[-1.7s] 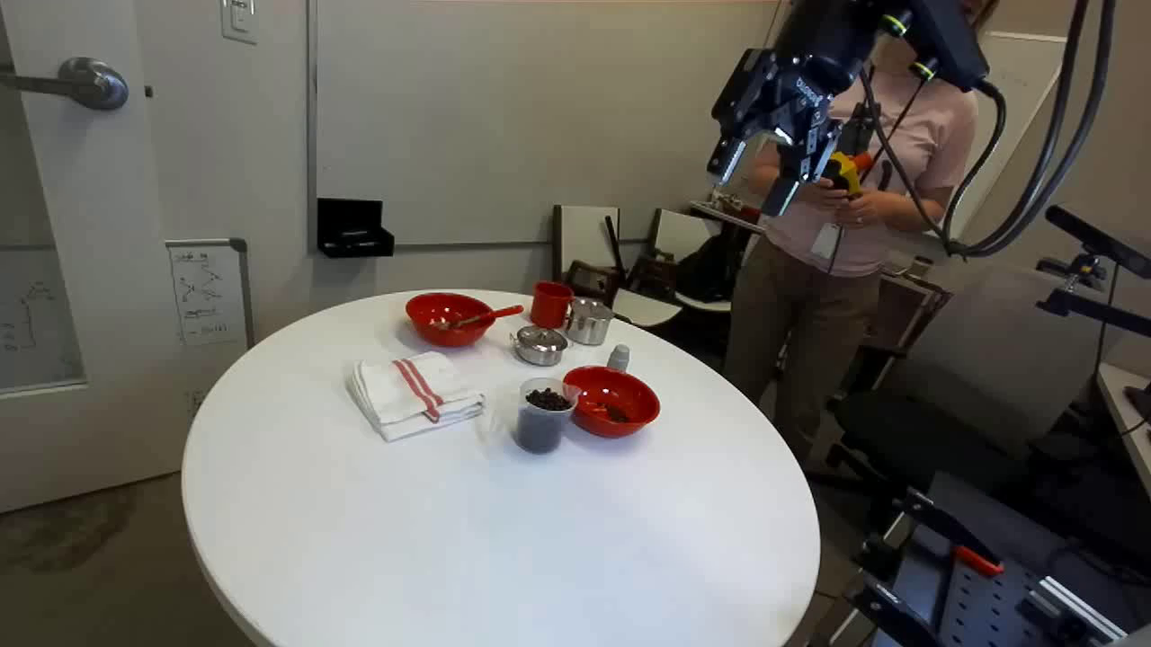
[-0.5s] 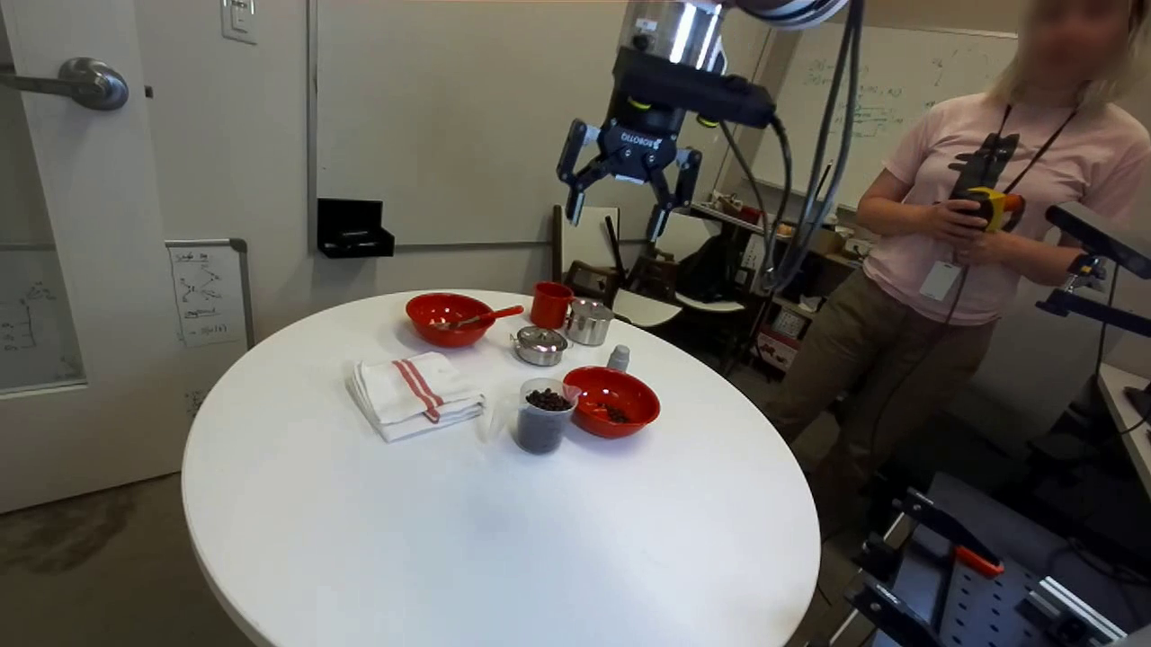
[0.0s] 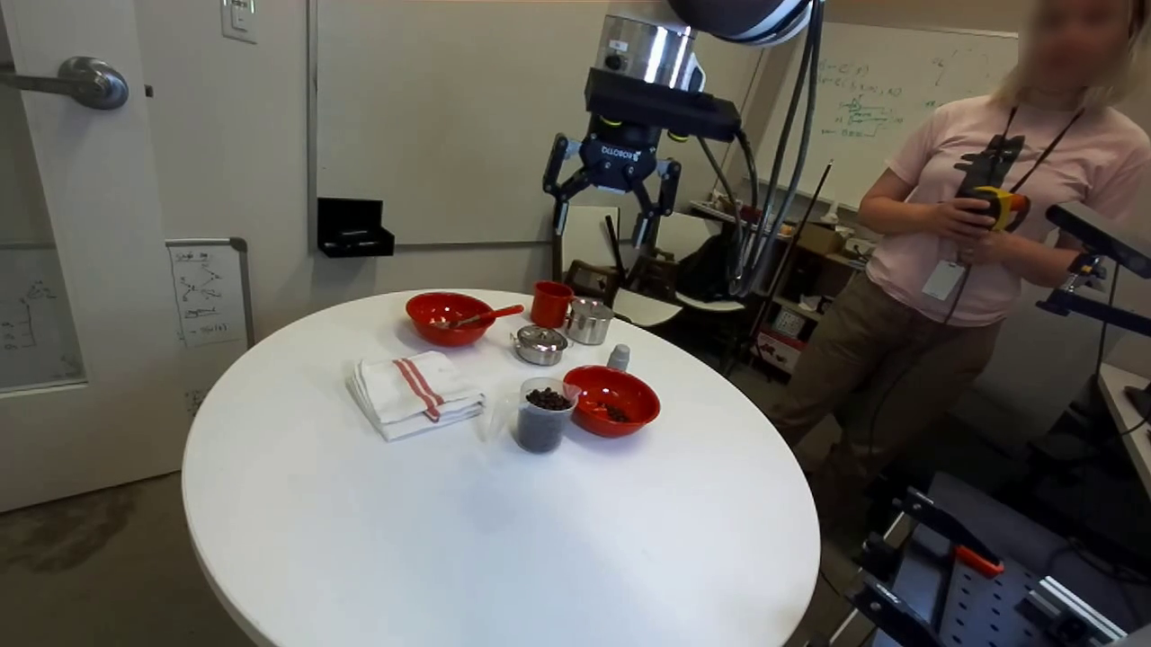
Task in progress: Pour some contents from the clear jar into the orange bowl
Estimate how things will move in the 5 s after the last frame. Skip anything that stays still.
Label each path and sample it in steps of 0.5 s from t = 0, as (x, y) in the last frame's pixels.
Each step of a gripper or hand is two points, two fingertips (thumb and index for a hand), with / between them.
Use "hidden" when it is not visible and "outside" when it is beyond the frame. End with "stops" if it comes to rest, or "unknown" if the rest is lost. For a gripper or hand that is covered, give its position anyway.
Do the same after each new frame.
clear jar with dark contents: (541, 417) (541, 417) (541, 417) (541, 417) (541, 417) (541, 417) (539, 415) (536, 411) (530, 402) (526, 373) (561, 364)
gripper: (630, 244)/(560, 232) (573, 264)/(504, 236) (531, 279)/(465, 248) (524, 322)/(468, 293) (521, 349)/(481, 318) (533, 392)/(496, 365) (537, 416)/(503, 390) (524, 420)/(506, 405) (502, 400)/(493, 391) (486, 362)/(477, 352) (547, 363)/(535, 355)

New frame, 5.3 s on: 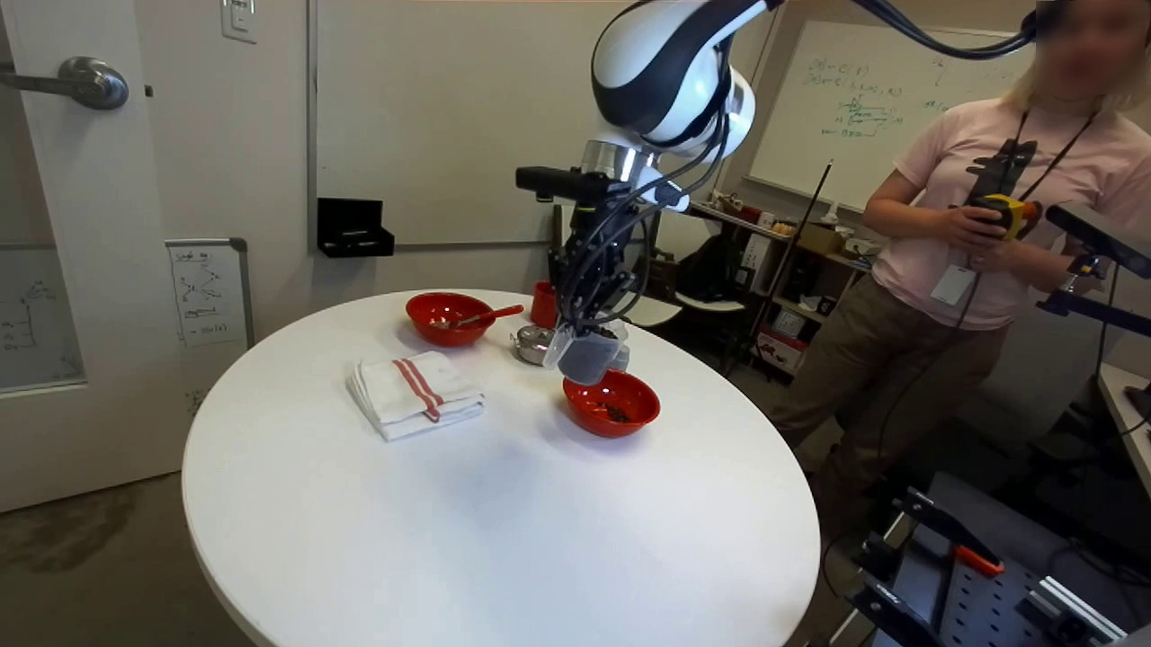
clear jar with dark contents: (590, 350) (608, 339) (625, 327) (612, 346) (600, 340) (610, 310) (620, 294) (618, 283) (619, 275) stops
human hand on the right: (1009, 241)/(973, 250) (1009, 241)/(973, 250) (1009, 241)/(973, 250) (1009, 241)/(973, 250) (1010, 240)/(974, 250) (1011, 239)/(975, 250) (1011, 241)/(976, 251) (1013, 244)/(978, 253) (1022, 246)/(987, 256) (1029, 248)/(995, 259) outside
gripper: (577, 339)/(563, 333) (602, 306)/(586, 299) (634, 301)/(615, 296) (618, 321)/(600, 316) (603, 316)/(585, 313) (634, 270)/(617, 266) (637, 259)/(620, 256) (640, 244)/(623, 240) (641, 236)/(624, 233) (645, 230)/(628, 227) (649, 226)/(633, 224)

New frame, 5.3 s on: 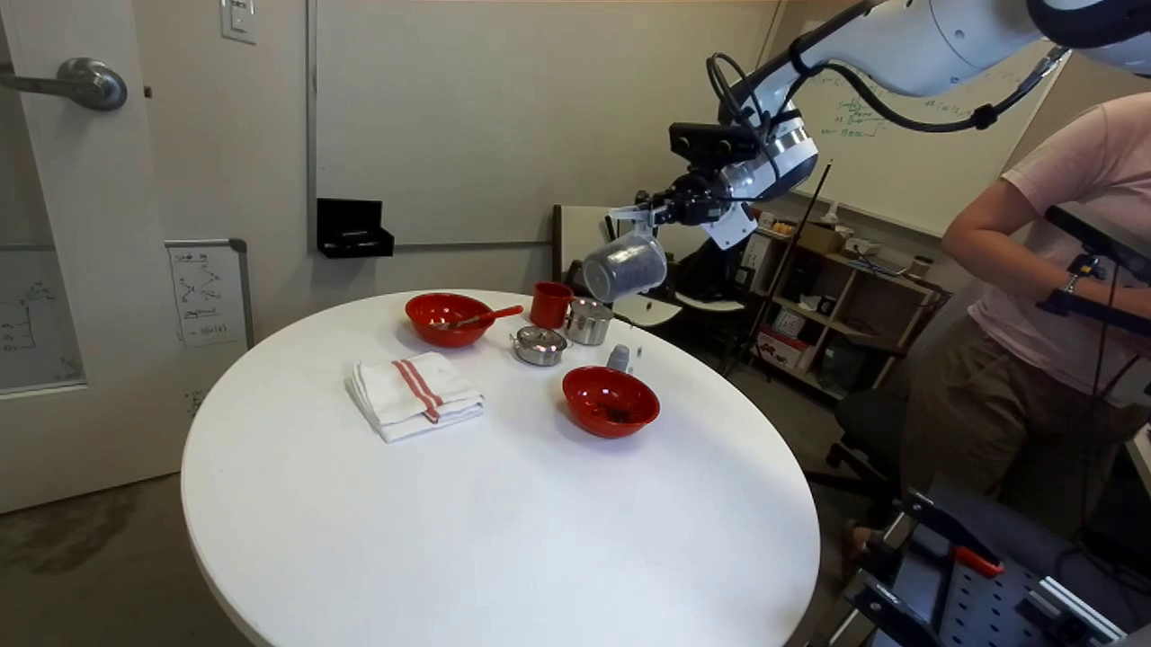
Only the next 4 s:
clear jar with dark contents: (624, 266) (600, 288) (576, 313) (566, 330) (549, 352) (549, 373) (542, 382) stops
gripper: (651, 225)/(634, 223) (623, 250)/(608, 246) (582, 281)/(568, 278) (557, 303)/(543, 300) (530, 336)/(519, 332) (527, 365)/(519, 361) (518, 371)/(510, 366) (513, 377)/(504, 372) (514, 366)/(491, 353)

